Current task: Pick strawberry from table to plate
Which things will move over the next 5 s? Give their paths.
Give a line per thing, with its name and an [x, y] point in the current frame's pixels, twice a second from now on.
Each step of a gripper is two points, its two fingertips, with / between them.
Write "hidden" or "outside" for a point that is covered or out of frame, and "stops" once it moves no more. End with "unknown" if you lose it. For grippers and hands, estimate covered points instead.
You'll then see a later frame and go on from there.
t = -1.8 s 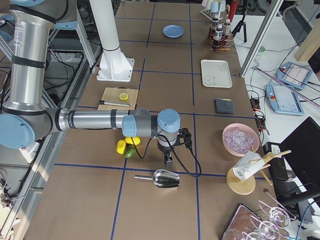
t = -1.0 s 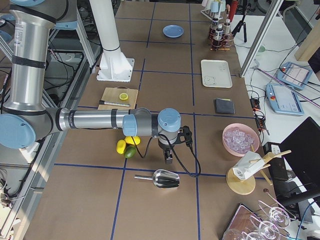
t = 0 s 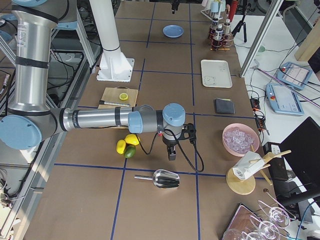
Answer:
blue plate: [173, 31] [173, 31] [173, 31] [173, 31] [171, 31] [174, 35] [176, 43] [174, 57] [171, 70] stops
robot's left gripper: [175, 11]/[172, 14] [174, 20]/[171, 23] [174, 24]/[171, 27] [173, 27]/[172, 29] [172, 29]/[172, 29] [175, 29]/[175, 29] [174, 41]/[174, 41] [169, 59]/[169, 59] [170, 64]/[170, 64] [169, 65]/[169, 65] [168, 62]/[169, 63]
robot's right gripper: [168, 140]/[170, 157] [168, 140]/[171, 156] [168, 139]/[171, 155] [168, 139]/[171, 156] [168, 139]/[171, 156] [168, 137]/[170, 154] [167, 134]/[169, 151] [167, 131]/[170, 147] [166, 128]/[169, 144] [166, 125]/[169, 141] [164, 120]/[166, 134]

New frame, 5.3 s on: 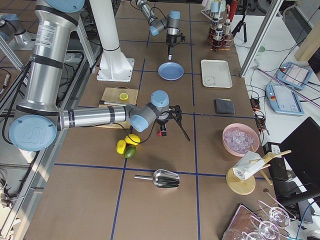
red strawberry: [160, 134] [160, 134] [160, 134] hidden hidden hidden hidden hidden [167, 71] stops
robot's left gripper: [168, 59]/[169, 61] [168, 56]/[169, 57] [168, 54]/[169, 55] [169, 54]/[169, 56] [169, 54]/[170, 56] [169, 54]/[170, 56] [169, 54]/[170, 56] [169, 53]/[170, 55] [170, 51]/[171, 53] [169, 47]/[170, 48] [169, 47]/[170, 48]
robot's right gripper: [162, 120]/[164, 134] [160, 123]/[160, 135] [159, 127]/[159, 139] [160, 128]/[160, 139] [160, 130]/[161, 138] [161, 129]/[161, 134] [161, 124]/[161, 128] [166, 99]/[166, 103] [168, 73]/[167, 77] [173, 66]/[172, 70] [171, 70]/[170, 73]

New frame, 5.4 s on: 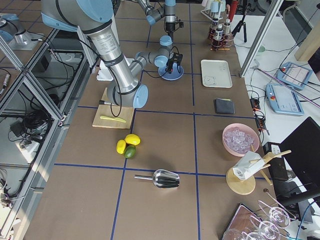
robot's left gripper: [169, 47]/[170, 48] [170, 47]/[171, 48] [170, 47]/[171, 48] [170, 47]/[171, 48] [170, 46]/[171, 48] [171, 41]/[171, 44] [177, 25]/[174, 29] [178, 6]/[174, 10] outside/[171, 2] outside/[170, 1] outside/[169, 1]
robot's right gripper: [171, 70]/[170, 73] [171, 70]/[170, 74] [172, 71]/[170, 74] [172, 69]/[170, 76] [172, 64]/[168, 73] [171, 69]/[168, 79] [174, 94]/[174, 107] [176, 125]/[179, 140] [167, 140]/[169, 157] [165, 140]/[165, 158] [165, 141]/[165, 158]

